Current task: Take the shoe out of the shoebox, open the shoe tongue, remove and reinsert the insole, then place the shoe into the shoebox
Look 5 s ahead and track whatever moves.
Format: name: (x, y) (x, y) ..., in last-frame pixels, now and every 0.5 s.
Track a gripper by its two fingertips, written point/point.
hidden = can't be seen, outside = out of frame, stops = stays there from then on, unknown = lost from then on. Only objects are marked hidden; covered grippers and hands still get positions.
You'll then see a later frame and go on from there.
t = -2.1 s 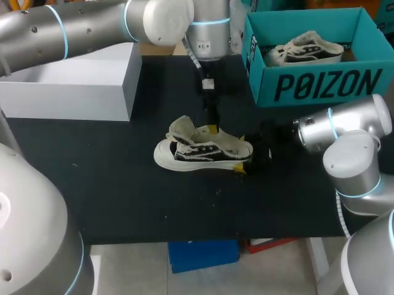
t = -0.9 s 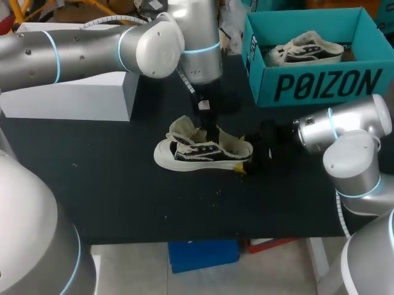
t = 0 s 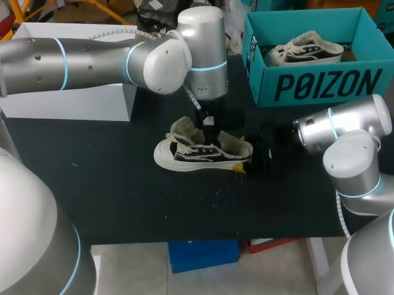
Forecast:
robot's left gripper: (217, 162)/(217, 162) (217, 164)/(217, 164) (217, 164)/(217, 164) (216, 164)/(216, 164) (217, 162)/(217, 165) (216, 159)/(215, 166) (209, 156)/(208, 164) (209, 155)/(209, 161) (208, 150)/(208, 157) (210, 155)/(210, 157) (214, 162)/(214, 163)

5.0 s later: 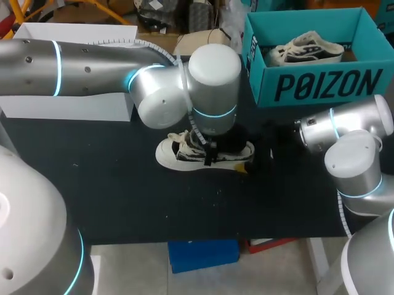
robot's left gripper: (214, 162)/(214, 162) (217, 158)/(217, 158) (214, 157)/(214, 158) (211, 156)/(211, 156) (208, 153)/(208, 153) (213, 154)/(213, 154) (218, 149)/(214, 163) (219, 151)/(216, 162) (225, 151)/(222, 162) (230, 148)/(228, 158) (232, 148)/(231, 155)

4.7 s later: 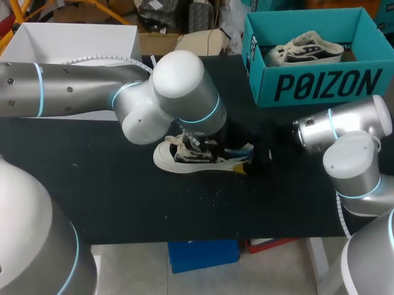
blue insole: (211, 152) (212, 152) (220, 147) (227, 142) (232, 136) (231, 129) (230, 122) (240, 110) (253, 96) (261, 93) (265, 96)
robot's left gripper: (231, 147)/(229, 157) (232, 151)/(232, 153) (233, 156)/(232, 158) (240, 149)/(239, 152) (251, 132)/(250, 135) (250, 129)/(249, 132) (238, 112)/(239, 114) (238, 87)/(238, 89) (246, 65)/(246, 67) (269, 67)/(269, 69) (272, 72)/(272, 75)

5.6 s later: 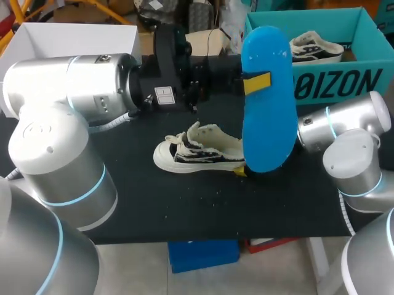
robot's right gripper: (234, 171)/(235, 150) (240, 171)/(241, 151) (244, 171)/(245, 149) (242, 162)/(242, 141) (237, 166)/(237, 144) (235, 168)/(234, 146) (235, 168)/(232, 146) (230, 167)/(225, 145) (232, 167)/(226, 144) (233, 169)/(229, 145) (235, 170)/(231, 147)

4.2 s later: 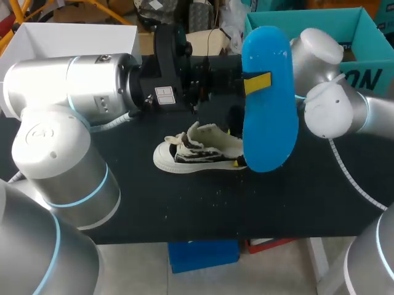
robot's right gripper: (232, 167)/(227, 143) (234, 169)/(229, 146) (235, 171)/(231, 148) (235, 173)/(232, 151) (242, 169)/(239, 147) (247, 153)/(245, 135) (230, 145)/(227, 130) (216, 144)/(214, 131) (210, 147)/(208, 136) (207, 145)/(207, 144) (207, 144)/(207, 144)

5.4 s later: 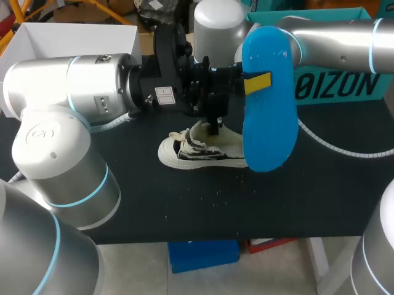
black and white canvas shoe: (208, 147) (215, 126) (215, 125) (217, 123) (219, 125) (222, 127) stops
robot's right gripper: (211, 139)/(211, 138) (226, 117)/(226, 117) (225, 120)/(225, 120) (229, 121)/(229, 121) (227, 130)/(227, 130) (221, 126)/(241, 128) (219, 121)/(248, 125) (218, 115)/(246, 123) (227, 101)/(249, 118) (236, 94)/(249, 117) (241, 93)/(249, 117)

